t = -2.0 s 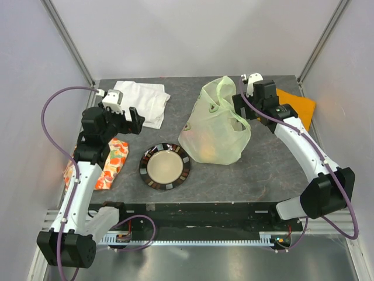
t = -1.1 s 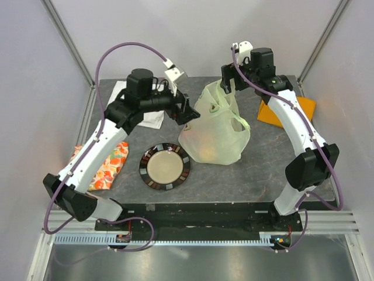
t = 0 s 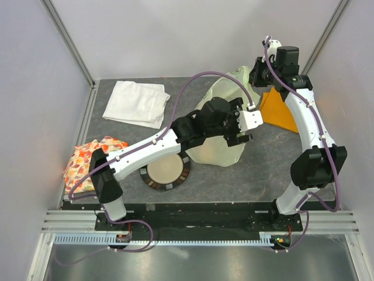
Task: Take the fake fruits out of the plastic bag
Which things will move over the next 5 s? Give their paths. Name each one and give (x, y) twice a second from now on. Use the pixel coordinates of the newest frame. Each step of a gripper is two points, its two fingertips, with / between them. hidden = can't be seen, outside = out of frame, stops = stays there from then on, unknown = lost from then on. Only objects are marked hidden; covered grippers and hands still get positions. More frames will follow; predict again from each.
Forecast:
pale green plastic bag: (221, 119) (220, 117) (221, 101) (227, 93) (227, 114) (226, 115) (225, 115) (224, 114) (219, 111) (220, 111) (221, 108)
fake peach: hidden hidden (205, 142) hidden (210, 117) (212, 116) (211, 116) (210, 117) (212, 115) (215, 114) (216, 110)
fake pineapple: hidden hidden hidden (228, 80) hidden hidden hidden hidden (223, 107) hidden (228, 105)
yellow-green fake mango: hidden hidden (209, 149) hidden (218, 126) (219, 125) (219, 126) (219, 127) (221, 123) (221, 123) (223, 120)
red fake fruit: hidden hidden hidden (214, 79) hidden (198, 108) (198, 108) (199, 108) (199, 105) hidden hidden
robot's left gripper: (240, 112)/(246, 134) (224, 130)/(224, 135) (205, 62)/(205, 62) (205, 90)/(205, 90) (188, 116)/(198, 129) (173, 111)/(186, 112) (187, 117)/(189, 117) (191, 116)/(191, 116) (189, 113)/(189, 113) (190, 113)/(190, 113) (192, 108)/(192, 108)
robot's right gripper: (246, 79)/(246, 79) (245, 80)/(245, 80) (248, 55)/(248, 55) (260, 74)/(260, 74) (257, 106)/(269, 100) (225, 117)/(228, 114) (221, 124)/(223, 122) (220, 125)/(220, 125) (225, 100)/(230, 97) (233, 118)/(237, 114) (237, 110)/(243, 106)

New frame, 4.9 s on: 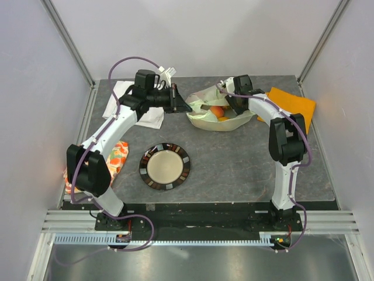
fake peach: (216, 111) (217, 109) (217, 108) (217, 108) hidden (214, 115) (214, 114) (213, 112) (212, 109) (211, 104) (213, 93)
yellow-green fake mango: (223, 120) (224, 119) (225, 117) (225, 116) (208, 113) (216, 124) (216, 123) (217, 122) stops
robot's left gripper: (192, 110)/(192, 110) (192, 107)/(192, 107) (192, 109)/(192, 109) (194, 101)/(194, 101) (188, 117)/(188, 117) (181, 126)/(181, 126) (181, 125)/(181, 125) (182, 122)/(182, 122) (183, 120)/(183, 120) (185, 114)/(185, 114) (171, 101)/(180, 99)
robot's right gripper: (237, 112)/(242, 108) (235, 102)/(241, 99) (237, 102)/(237, 102) (235, 91)/(239, 88) (215, 134)/(218, 131) (221, 116)/(226, 114) (215, 122)/(221, 117) (208, 116)/(222, 107) (204, 114)/(219, 108) (210, 111)/(222, 106) (210, 105)/(219, 92)

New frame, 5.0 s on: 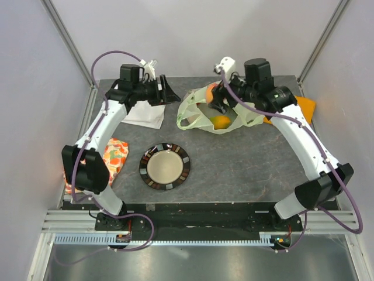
fake peach: (213, 93) (167, 134) (152, 159) (151, 166) stops
yellow-green fake mango: (220, 122) (220, 122) (220, 122) (220, 122) (220, 122) (220, 122) (220, 122) (221, 122) (221, 122) (224, 117) (227, 109)
robot's left gripper: (171, 101)/(180, 99) (135, 99)/(146, 98) (128, 111)/(138, 108) (130, 112)/(139, 109) (131, 113)/(140, 109) (133, 101)/(141, 97) (164, 107)/(173, 107) (175, 120)/(183, 116) (185, 120)/(185, 120) (192, 109)/(192, 109) (193, 110)/(193, 110)
robot's right gripper: (210, 105)/(219, 92) (170, 151)/(170, 134) (154, 163)/(155, 149) (153, 175)/(155, 162) (152, 177)/(155, 160) (176, 119)/(184, 103) (217, 106)/(228, 98) (219, 119)/(225, 115) (223, 116)/(235, 110) (226, 109)/(238, 101) (225, 104)/(237, 95)

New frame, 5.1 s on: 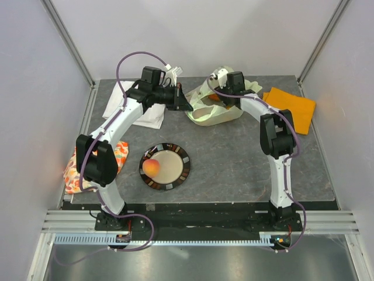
pale green plastic bag: (221, 98) (220, 97) (220, 98) (220, 98) (222, 96) (223, 95) (225, 88) (230, 96) (235, 98) stops
fake pineapple: (219, 96) (220, 95) (224, 98) (223, 98) (222, 93) (224, 90) (229, 80) (230, 102) (242, 110) (219, 121) (207, 128)
robot's left gripper: (193, 109)/(193, 109) (193, 105)/(193, 105) (196, 98)/(196, 98) (197, 98)/(197, 98) (199, 101)/(199, 101) (199, 101)/(199, 101) (200, 92)/(200, 92) (201, 82)/(206, 83) (198, 81)/(204, 85) (199, 89)/(198, 91) (211, 101)/(216, 109)
robot's right gripper: (225, 99)/(234, 93) (231, 97)/(231, 97) (228, 81)/(230, 80) (224, 107)/(232, 102) (223, 100)/(235, 94) (231, 101)/(231, 101) (235, 98)/(235, 98) (248, 116)/(248, 116) (264, 110)/(264, 110) (233, 109)/(233, 109) (219, 111)/(219, 111)

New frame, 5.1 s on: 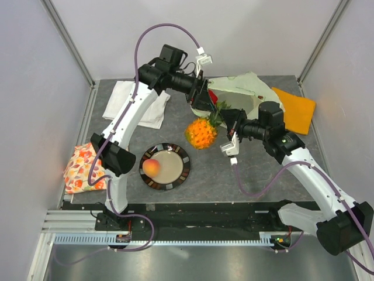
pale green plastic bag: (237, 98) (237, 98) (237, 98) (233, 99) (229, 101) stops
fake pineapple: (206, 129) (200, 137) (203, 135) (194, 129) (179, 127) (180, 141) (172, 146) (168, 145) stops
yellow-green fake mango: (222, 109) (223, 109) (223, 109) (222, 110) (222, 111) (222, 112) (222, 112) (222, 112) (226, 112) (229, 109) (238, 109)
robot's left gripper: (212, 103)/(216, 110) (213, 108)/(217, 112) (217, 111)/(217, 111) (199, 108)/(199, 108) (182, 115)/(182, 115) (177, 122)/(177, 122) (171, 131)/(171, 131) (164, 130)/(164, 130) (161, 130)/(161, 130) (157, 129)/(157, 129) (157, 128)/(157, 128)
robot's right gripper: (219, 112)/(219, 112) (213, 120)/(213, 120) (214, 122)/(211, 118) (242, 106)/(237, 90) (247, 102)/(254, 82) (244, 99)/(256, 81) (235, 110)/(246, 99) (226, 118)/(233, 112) (217, 112)/(228, 105) (220, 115)/(229, 110) (233, 109)/(244, 102)

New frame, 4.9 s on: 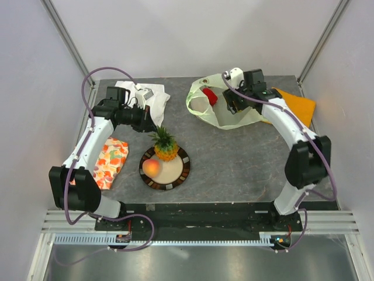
fake peach: (151, 167) (152, 168) (152, 169) (154, 172) (155, 174) (155, 174) (158, 176) (161, 177) stops
fake pineapple: (166, 145) (164, 144) (158, 144) (161, 149) (161, 152) (160, 152) (158, 154) (157, 155) (156, 155) stops
yellow-green fake mango: (236, 105) (243, 119) (239, 118) (237, 118) (209, 131) (188, 153) (180, 154) (178, 156) stops
robot's left gripper: (157, 129)/(157, 129) (158, 127)/(158, 127) (156, 128)/(156, 128) (157, 134)/(157, 134) (155, 139)/(155, 139) (152, 138)/(152, 138) (151, 141)/(151, 141) (150, 144)/(150, 144) (150, 144)/(150, 144) (138, 129)/(151, 134) (139, 123)/(147, 128)
robot's right gripper: (229, 108)/(240, 101) (237, 125)/(248, 118) (234, 124)/(245, 117) (233, 125)/(243, 118) (209, 143)/(214, 129) (189, 162)/(195, 153) (176, 154)/(186, 150) (172, 161)/(182, 157) (170, 161)/(183, 154) (190, 144)/(202, 134) (194, 155)/(201, 144)

